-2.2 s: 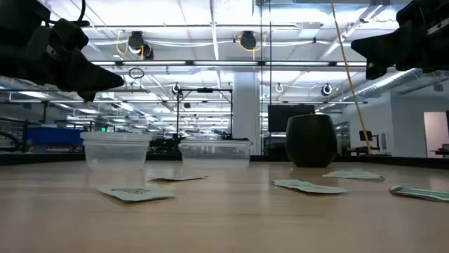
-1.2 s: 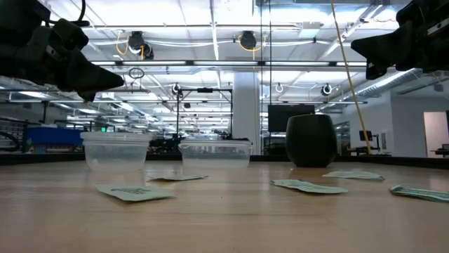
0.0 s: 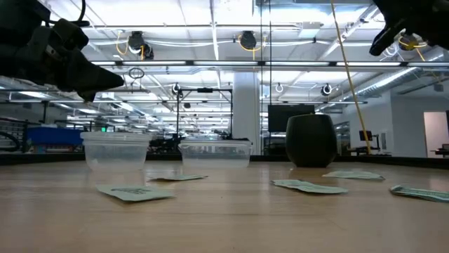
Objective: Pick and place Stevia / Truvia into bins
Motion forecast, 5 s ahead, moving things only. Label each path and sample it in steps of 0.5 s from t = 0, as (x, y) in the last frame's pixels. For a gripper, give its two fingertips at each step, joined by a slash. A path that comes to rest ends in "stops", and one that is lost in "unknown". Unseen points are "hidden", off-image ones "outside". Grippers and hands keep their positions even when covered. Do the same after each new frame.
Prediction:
pale green sweetener packet: (354, 175) (354, 175) (354, 175) (354, 175) (354, 175) (354, 176) (352, 174) (333, 164) (292, 146) (261, 124) (232, 100)
robot's left gripper: (123, 83)/(122, 80) (124, 82)/(122, 79) (128, 78)/(128, 76) (128, 79)/(127, 76) (127, 75)/(126, 72) stops
robot's right gripper: outside (354, 27)/(354, 27) (347, 26)/(346, 28) (330, 92)/(324, 99) (355, 140)/(342, 141) (359, 166)/(345, 161) (356, 167)/(345, 163) (335, 157)/(331, 155) (299, 137)/(298, 137) (255, 100)/(255, 99) (240, 95)/(241, 95)

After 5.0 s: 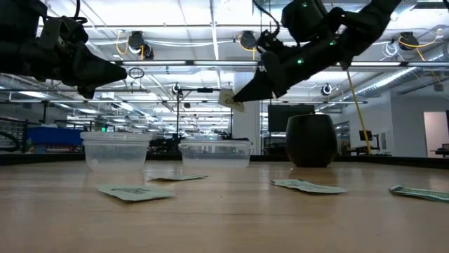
pale green sweetener packet: (232, 100) (225, 131) (221, 145) (218, 155) (215, 164) stops
pale green sweetener packet: hidden hidden hidden hidden hidden hidden hidden hidden hidden (431, 146) (363, 120)
robot's right gripper: (240, 95)/(241, 95) (234, 121)/(235, 120) (228, 114)/(232, 113) (258, 69)/(250, 71) (412, 118)/(371, 118) outside outside outside outside outside/(437, 155) (338, 107)/(330, 106)

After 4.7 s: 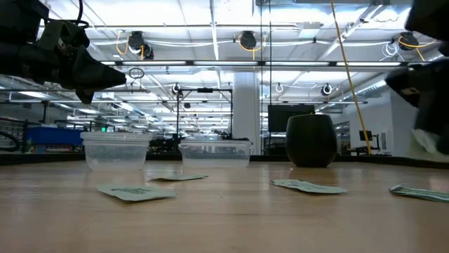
pale green sweetener packet: (431, 146) (317, 103) (246, 88) (229, 115) (218, 149) (224, 160) stops
green Stevia packet: (177, 177) (177, 177) (177, 177) (177, 177) (177, 177) (177, 177) (177, 177) (177, 177) (180, 178) (185, 178) (187, 179)
robot's left gripper: (126, 81)/(125, 77) (126, 80)/(125, 77) (126, 82)/(125, 79) (126, 79)/(125, 75) (127, 74)/(126, 70) (116, 57)/(113, 51) (123, 61)/(113, 37) (180, 73)/(175, 59) (189, 147)/(182, 148) (205, 170)/(197, 179) (205, 146)/(194, 148)
robot's right gripper: (427, 142)/(409, 139) (297, 86)/(291, 87) (247, 79)/(248, 79) (227, 105)/(229, 105) (223, 127)/(226, 126) (217, 93)/(221, 96) (252, 22)/(242, 39) (301, 21)/(278, 46) outside/(327, 5) outside/(331, 18) outside/(331, 17)

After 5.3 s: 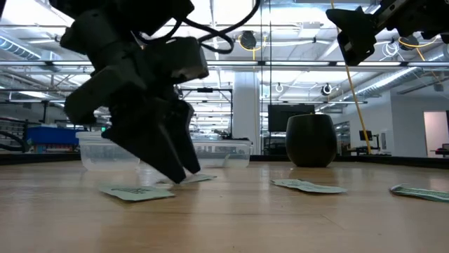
green Stevia packet: (187, 179) (199, 176) (198, 163) (184, 166) (177, 173) (177, 174) (186, 170) (184, 164) (170, 140) (137, 101) (126, 117)
robot's left gripper: (198, 168)/(184, 174) (198, 183)/(190, 188) (202, 171)/(198, 174) (174, 103)/(171, 101) (177, 130)/(172, 128) (183, 169)/(178, 175) (185, 175)/(183, 178) (188, 169)/(187, 169) (174, 141)/(174, 141) (141, 90)/(141, 90) (125, 120)/(126, 120)

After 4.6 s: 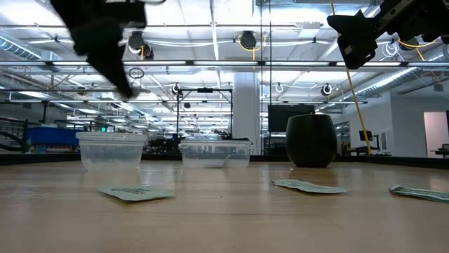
green Stevia packet: (130, 93) (125, 123) (120, 140) (117, 154) (114, 162) stops
green Stevia packet: (135, 193) (135, 193) (135, 193) (135, 193) (142, 192) (158, 192) (167, 185) (146, 151) (125, 117) (115, 145) (108, 159)
robot's left gripper: (132, 97)/(132, 97) (125, 121)/(126, 121) (143, 112)/(150, 104) (154, 116)/(145, 96) (159, 157)/(142, 151) (155, 206)/(140, 215) (155, 200)/(149, 204) (156, 120)/(155, 120) (125, 116)/(125, 117) (118, 119)/(119, 122) (151, 113)/(158, 117)
robot's right gripper: outside/(332, 23) outside/(331, 22) outside/(331, 21) outside/(331, 21) outside/(328, 24) outside/(328, 25) outside/(328, 25) outside/(328, 25) outside/(329, 27) outside/(329, 28) (370, 14)/(334, 45)

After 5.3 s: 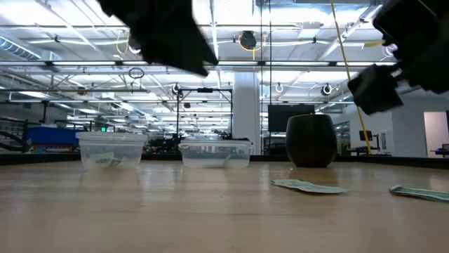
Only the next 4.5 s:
green and white sweetener packet: (422, 194) (422, 194) (422, 193) (413, 186) (366, 148) (311, 141) (255, 135) (222, 137) (223, 153) (224, 160)
robot's left gripper: (207, 73)/(216, 61) outside outside outside outside outside outside outside outside (237, 30)/(243, 3)
robot's right gripper: (404, 79)/(357, 100) outside/(385, 154) outside/(383, 178) (436, 203)/(390, 192) (378, 150)/(356, 148) (268, 97)/(265, 96) (234, 98)/(234, 98) (229, 124)/(232, 123) (227, 113)/(231, 111) (297, 38)/(285, 57)

